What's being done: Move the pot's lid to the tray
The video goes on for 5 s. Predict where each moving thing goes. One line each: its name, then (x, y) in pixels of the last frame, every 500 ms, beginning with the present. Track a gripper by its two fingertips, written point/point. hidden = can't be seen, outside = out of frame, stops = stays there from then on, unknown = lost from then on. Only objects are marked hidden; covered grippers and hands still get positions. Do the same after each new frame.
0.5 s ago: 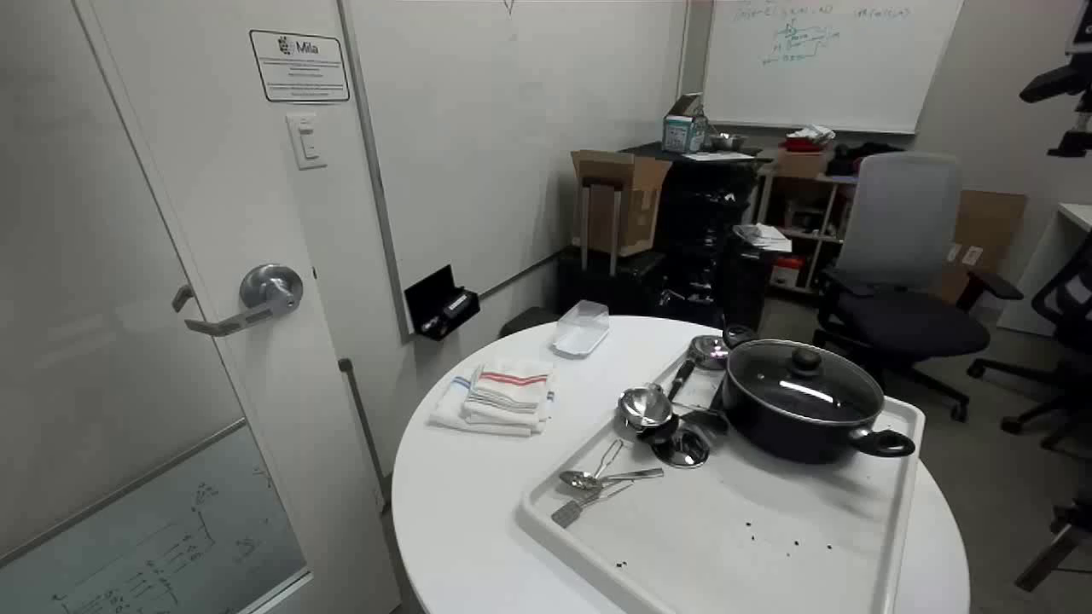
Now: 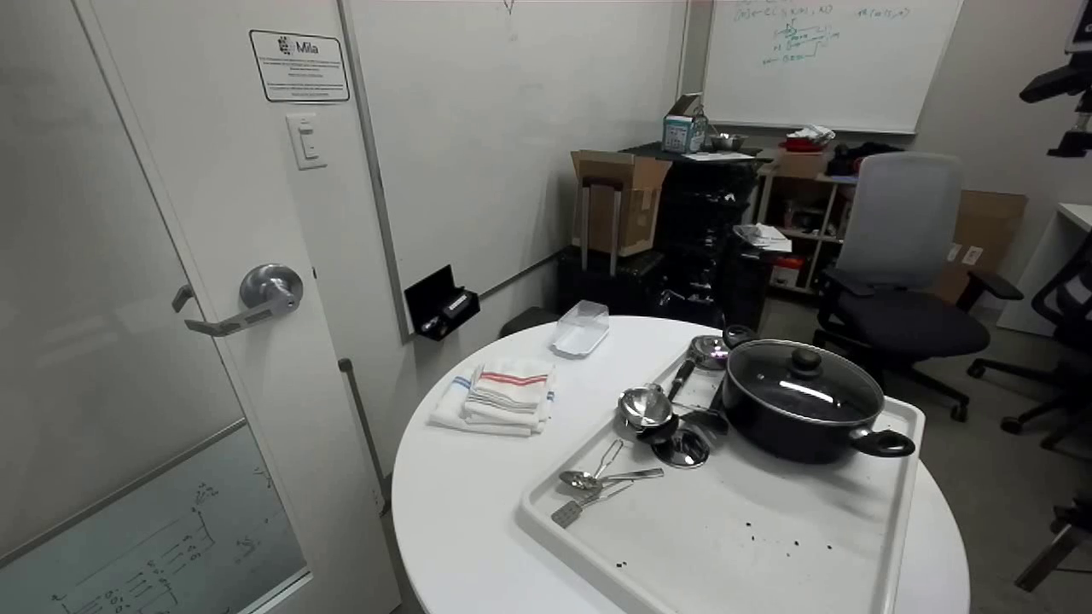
gripper: (1079, 70)/(1075, 55) (1070, 78)/(1064, 65) (989, 128)/(971, 124) (920, 192)/(893, 197) (866, 245)/(831, 253) (847, 278)/(806, 287) (843, 300)/(802, 311) (840, 326)/(801, 338) (831, 339)/(793, 353) (826, 349)/(789, 363) (818, 357)/(790, 368)

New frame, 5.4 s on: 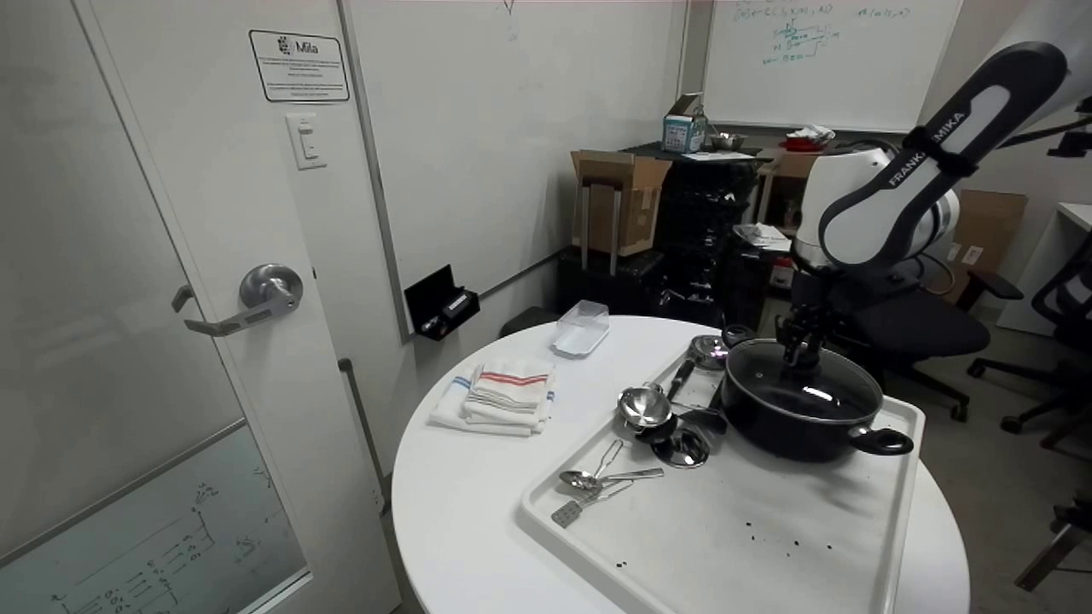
glass pot lid with black knob: (804, 380) (804, 380) (810, 370) (804, 390) (798, 413) (793, 456) (791, 486) (788, 515) (785, 538) (780, 540) (775, 542)
gripper: (810, 356)/(791, 363) (811, 355)/(792, 363) (817, 343)/(799, 351) (814, 351)/(797, 361) (795, 381)/(782, 396) (788, 416)/(779, 439) (784, 457)/(778, 486) (781, 483)/(776, 513) (775, 496)/(768, 524) (771, 499)/(764, 525) (769, 489)/(759, 527)

